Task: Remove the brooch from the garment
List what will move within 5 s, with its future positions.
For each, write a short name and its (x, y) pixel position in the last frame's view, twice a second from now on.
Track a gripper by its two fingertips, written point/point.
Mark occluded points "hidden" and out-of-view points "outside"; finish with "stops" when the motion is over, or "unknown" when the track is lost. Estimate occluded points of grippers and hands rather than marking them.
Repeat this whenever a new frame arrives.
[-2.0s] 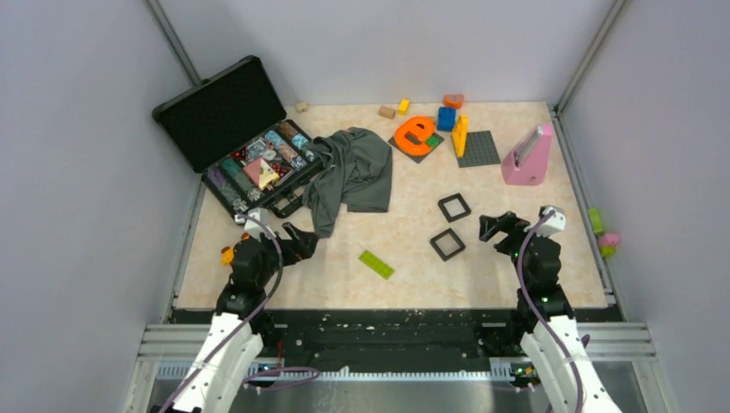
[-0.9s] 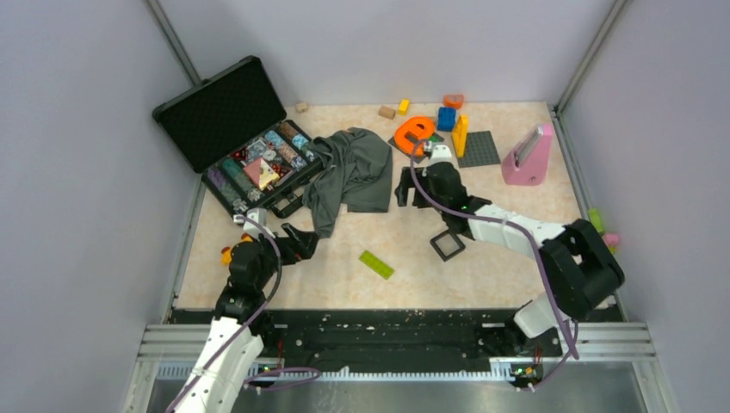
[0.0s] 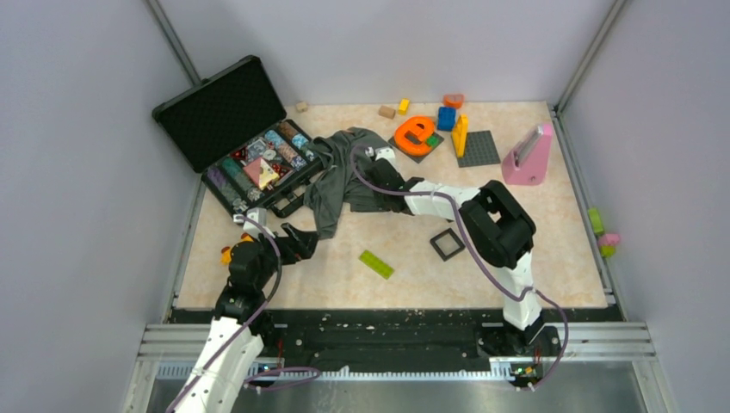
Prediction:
grey garment: (349, 176) (375, 202) (383, 209) (383, 209) (383, 209) (385, 209) (362, 214) (362, 220) (362, 227) (361, 233) (361, 235)
small round orange brooch: hidden hidden (396, 162) (396, 162) (396, 162) (396, 162) (349, 177) (343, 185) (336, 195) (331, 204) (328, 209)
lime green flat brick: (376, 265) (381, 268) (393, 274) stops
robot's left gripper: (295, 237)/(318, 233) (296, 237)/(318, 232) (309, 230)/(328, 220) (330, 212)/(350, 200) (348, 203)/(362, 191) (356, 188)/(356, 188) (302, 186)/(302, 186) (297, 220)/(297, 220) (298, 239)/(298, 239) (303, 254)/(303, 254) (309, 259)/(309, 259)
robot's right gripper: (383, 199)/(384, 199) (414, 200)/(414, 200) (425, 217)/(425, 216) (419, 215)/(420, 215) (419, 214)/(419, 214) (422, 215)/(423, 215) (429, 221)/(429, 221) (428, 228)/(435, 228) (396, 189)/(420, 187) (377, 184)/(398, 190) (368, 190)/(386, 197)

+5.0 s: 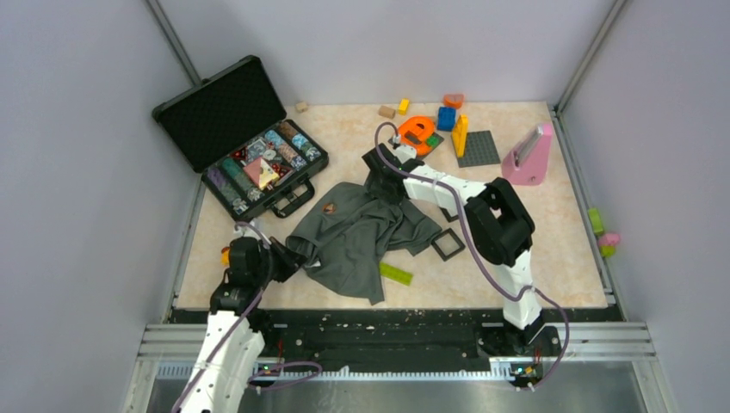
grey garment: (360, 235) (365, 237) (365, 239) (362, 242) (361, 245) (360, 245) (360, 242) (344, 207) (345, 208) (353, 227) (351, 228)
small round orange brooch: (328, 209) (327, 217) (327, 217) (330, 220) (338, 223) (341, 225) (337, 217) (318, 188) hidden hidden hidden
robot's left gripper: (308, 258)/(308, 258) (325, 277)/(325, 277) (312, 268)/(325, 261) (299, 239)/(318, 228) (318, 221)/(335, 216) (329, 209)/(347, 207) (346, 203)/(346, 203) (319, 146)/(319, 146) (315, 214)/(315, 214) (326, 247)/(326, 247) (341, 204)/(341, 204)
robot's right gripper: (369, 191)/(387, 199) (362, 182)/(380, 189) (363, 190)/(368, 192) (370, 200)/(370, 201) (385, 222)/(385, 222) (385, 219)/(385, 219) (383, 212)/(383, 212) (360, 151)/(360, 151) (374, 218)/(374, 218) (375, 257)/(388, 253) (365, 246)/(375, 239)

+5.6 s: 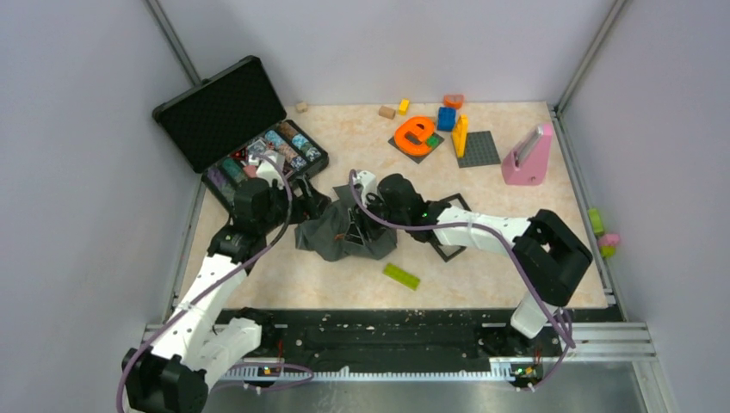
robot's left gripper: (303, 203)/(328, 199) (292, 218)/(316, 212) (285, 219)/(310, 213) (293, 228)/(316, 223) (318, 235)/(340, 238) (319, 225)/(339, 233) (325, 236)/(342, 239) (321, 233)/(332, 232) (334, 237)/(342, 237) (336, 235)/(336, 235) (343, 226)/(343, 226)
robot's right gripper: (344, 238)/(352, 230) (342, 241)/(348, 233) (341, 237)/(343, 234) (335, 233)/(335, 233) (341, 222)/(341, 222) (344, 215)/(347, 216) (362, 219)/(366, 219) (363, 223)/(368, 222) (360, 226)/(364, 225) (358, 230)/(362, 228) (357, 226)/(364, 221)

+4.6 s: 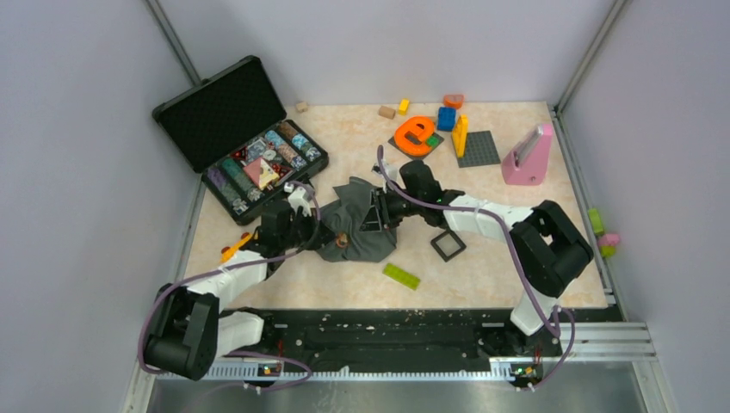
small round orange brooch: (341, 240) (348, 231) (352, 226) (352, 226) (355, 228) (356, 229) (354, 227) (353, 226) (352, 225) (355, 222) (364, 222)
robot's left gripper: (337, 234)/(337, 234) (344, 224)/(344, 224) (347, 220)/(347, 220) (347, 219)/(347, 219) (342, 221)/(347, 219) (329, 216)/(344, 226) (336, 215)/(351, 232) (346, 221)/(356, 235) (352, 231)/(352, 231) (347, 227)/(347, 227) (367, 228)/(367, 228)
robot's right gripper: (358, 230)/(362, 228) (357, 227)/(364, 222) (355, 225)/(362, 222) (356, 225)/(361, 224) (358, 227)/(358, 227) (363, 229)/(363, 230) (358, 225)/(359, 226) (357, 225)/(357, 226) (356, 224)/(361, 231) (367, 208)/(380, 216) (375, 229)/(390, 213)

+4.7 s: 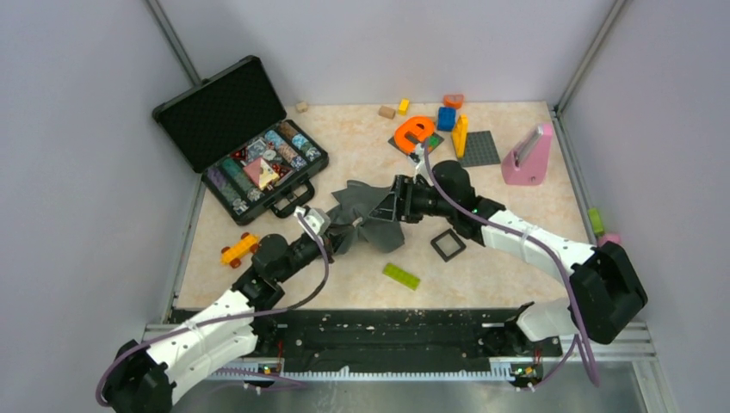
small round orange brooch: (358, 221) (366, 223) (361, 214) hidden hidden hidden hidden hidden hidden (351, 211) (350, 202)
robot's left gripper: (353, 226)/(353, 226) (367, 227)/(367, 227) (356, 217)/(356, 217) (349, 220)/(349, 220) (352, 220)/(352, 220) (353, 224)/(353, 224) (355, 226)/(355, 226) (345, 213)/(354, 229) (333, 227)/(347, 240) (332, 224)/(349, 235) (333, 216)/(353, 228)
robot's right gripper: (369, 214)/(382, 215) (377, 233)/(389, 214) (367, 234)/(377, 221) (360, 216)/(366, 203) (364, 226)/(366, 213) (357, 226)/(357, 219) (358, 225)/(358, 220) (358, 222)/(358, 221) (358, 218)/(358, 218) (357, 212)/(358, 212) (357, 203)/(357, 202)

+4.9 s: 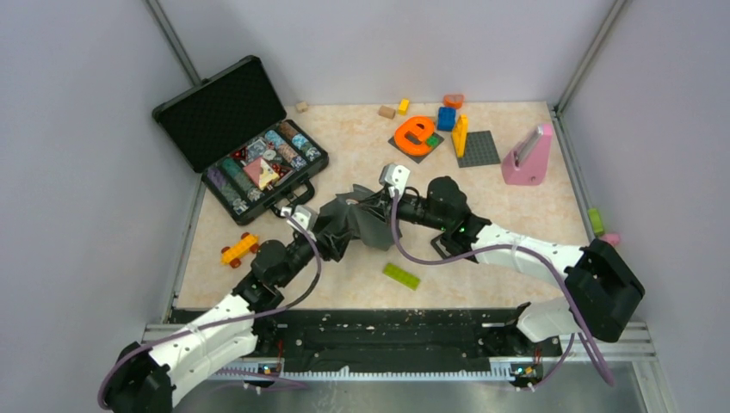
grey garment: (359, 219) (360, 218) (360, 222) (359, 223) (358, 218) (358, 218) (358, 220) (358, 224) (359, 227) (360, 228) (362, 234)
small round orange brooch: (350, 202) (349, 200) (347, 194) (347, 187) (351, 185) (352, 187) (353, 187) (354, 189) (355, 194) stops
robot's left gripper: (332, 217)/(353, 229) (345, 216)/(355, 224) (363, 228)/(363, 228) (352, 222)/(360, 234) (334, 207)/(350, 216) (331, 195)/(346, 206) (331, 189)/(346, 201) (337, 187)/(348, 200) (327, 182)/(340, 193) (337, 183)/(348, 196) (354, 192)/(361, 207)
robot's right gripper: (357, 203)/(357, 203) (356, 201)/(356, 201) (353, 198)/(353, 198) (352, 187)/(352, 186) (358, 187)/(358, 186) (359, 189)/(359, 189) (359, 189)/(359, 189) (361, 191)/(361, 191) stops

